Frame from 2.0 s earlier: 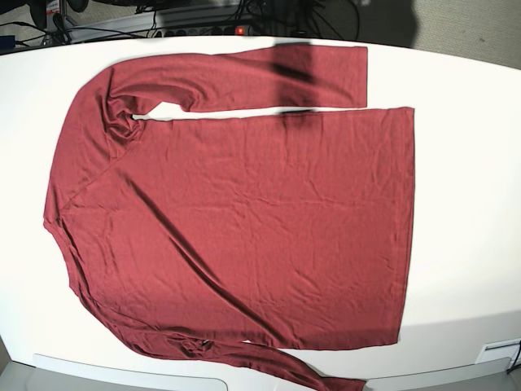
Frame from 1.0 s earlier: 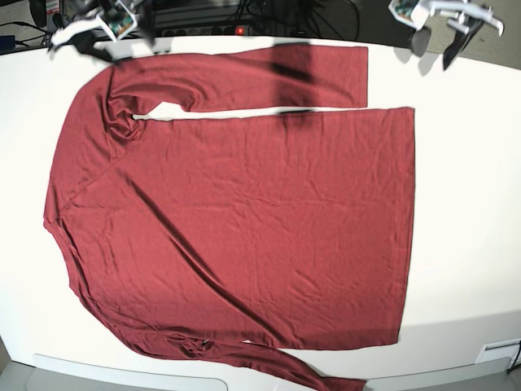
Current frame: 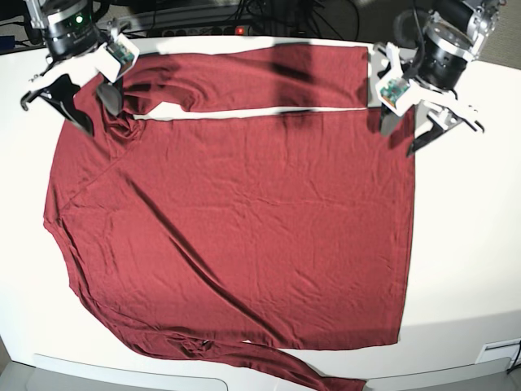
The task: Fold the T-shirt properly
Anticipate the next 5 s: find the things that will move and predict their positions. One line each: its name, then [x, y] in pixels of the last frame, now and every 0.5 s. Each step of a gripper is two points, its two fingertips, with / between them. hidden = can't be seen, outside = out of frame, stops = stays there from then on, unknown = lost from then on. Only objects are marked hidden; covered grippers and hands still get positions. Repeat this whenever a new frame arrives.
robot's left gripper: [404, 150]/[383, 130] [422, 146]/[405, 126] [412, 143]/[403, 118] [428, 129]/[422, 107] [400, 117]/[397, 96] [407, 115]/[405, 95] [379, 123]/[376, 103] [404, 119]/[402, 102] [397, 119]/[395, 105] [403, 112]/[403, 112] [381, 99]/[379, 88]
robot's right gripper: [120, 104]/[98, 127] [107, 96]/[85, 118] [102, 83]/[81, 105] [103, 97]/[81, 119] [103, 136]/[76, 155] stops

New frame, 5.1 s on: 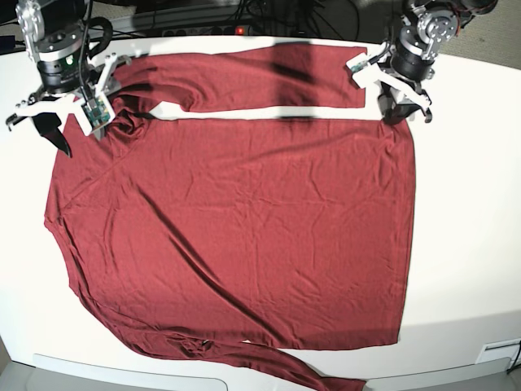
robot's left gripper: [383, 101]/[380, 91] [397, 104]/[394, 93] [404, 100]/[402, 89] [404, 100]/[402, 87] [402, 115]/[399, 101] [410, 110]/[406, 97] [404, 106]/[399, 90] [388, 124]/[383, 100] [427, 132]/[423, 111] [397, 130]/[394, 110] [411, 113]/[408, 95]

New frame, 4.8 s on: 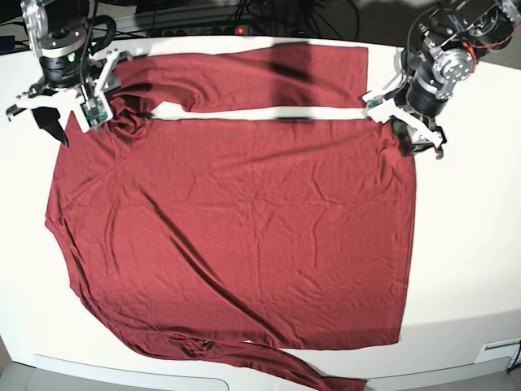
robot's left gripper: [400, 127]/[397, 108] [406, 110]/[403, 92] [432, 94]/[431, 78] [393, 82]/[390, 65] [387, 98]/[383, 80] [383, 114]/[378, 98] [404, 104]/[400, 92] [402, 110]/[399, 99] [400, 102]/[399, 102] stops
robot's right gripper: [100, 124]/[73, 141] [99, 123]/[72, 140] [99, 123]/[72, 140] [99, 123]/[72, 140] [98, 123]/[72, 140] [98, 120]/[71, 136] [99, 120]/[71, 136] [98, 120]/[71, 136] [99, 120]/[72, 137] [121, 98]/[97, 117] [145, 113]/[121, 134]

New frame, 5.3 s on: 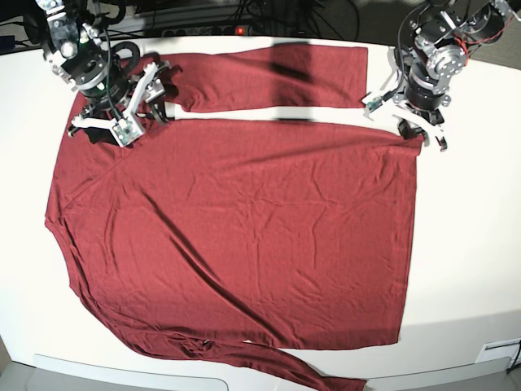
red long-sleeved T-shirt: [233, 212] [233, 212] [233, 212] [233, 213] [233, 212] [232, 212] [230, 219] [230, 225] [231, 228] [232, 230] [233, 232]
robot's left gripper: [400, 103]/[399, 102] [400, 103]/[400, 103] [400, 103]/[400, 103] [400, 103]/[400, 103] [400, 104]/[400, 103] [405, 111]/[405, 110] [406, 141]/[406, 140] [404, 177]/[403, 176] [387, 191]/[386, 190] [385, 215]/[384, 215] [397, 218]/[397, 217]
robot's right gripper: [165, 120]/[137, 141] [173, 133]/[142, 150] [164, 120]/[135, 134] [161, 111]/[136, 124] [143, 114]/[141, 114] [142, 140]/[140, 140] [142, 169]/[141, 170] [141, 197]/[139, 198] [139, 218]/[137, 218] [143, 227]/[142, 227] [168, 239]/[167, 240]

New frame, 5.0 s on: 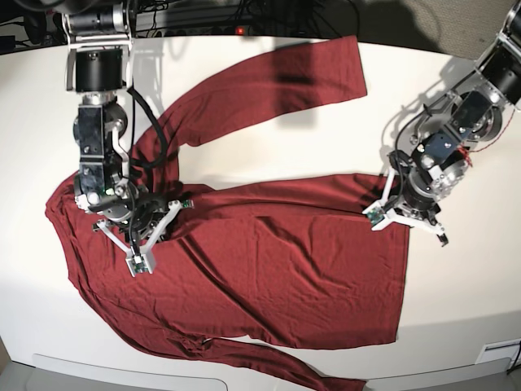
robot's left gripper: [397, 218]/[397, 217] [402, 239]/[402, 239] [411, 230]/[411, 230] [397, 235]/[397, 234] [393, 239]/[392, 239] [396, 246]/[389, 234] [405, 258]/[397, 246] [408, 248]/[400, 236] [413, 136]/[405, 123] [351, 69]/[341, 55] [344, 79]/[334, 66]
robot's right gripper: [168, 239]/[167, 240] [172, 248]/[170, 248] [173, 248]/[172, 248] [173, 250]/[172, 250] [174, 252]/[172, 252] [186, 252]/[168, 257] [190, 279]/[171, 286] [134, 218]/[118, 232] [102, 181]/[88, 200] stops

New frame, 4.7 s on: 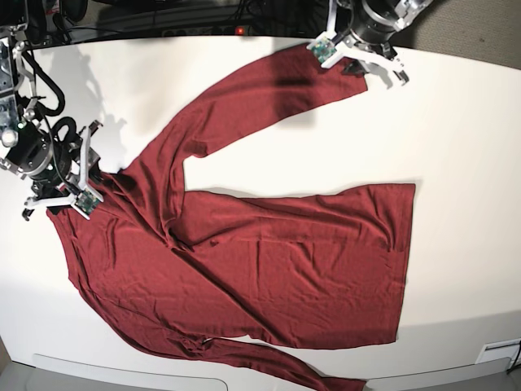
red long-sleeved T-shirt: [233, 235] [233, 238] [237, 241] [237, 241] [237, 242] [236, 243] [236, 243] [236, 243] [236, 244] [237, 253] [234, 261]
robot's left gripper: [338, 69]/[328, 56] [353, 97]/[344, 84] [372, 109]/[364, 95] [346, 83]/[337, 68] [360, 87]/[347, 71] [348, 72]/[348, 71] [348, 72]/[348, 71] [348, 72]/[348, 72] [351, 75]/[350, 74] [363, 103]/[362, 102] [367, 168]/[367, 167]
robot's right gripper: [102, 181]/[89, 200] [103, 182]/[90, 201] [103, 182]/[90, 201] [103, 182]/[90, 201] [107, 180]/[93, 199] [106, 179]/[92, 198] [110, 165]/[89, 191] [147, 162]/[124, 184] [138, 167]/[137, 168] [132, 206]/[131, 207] [130, 234]/[129, 235]

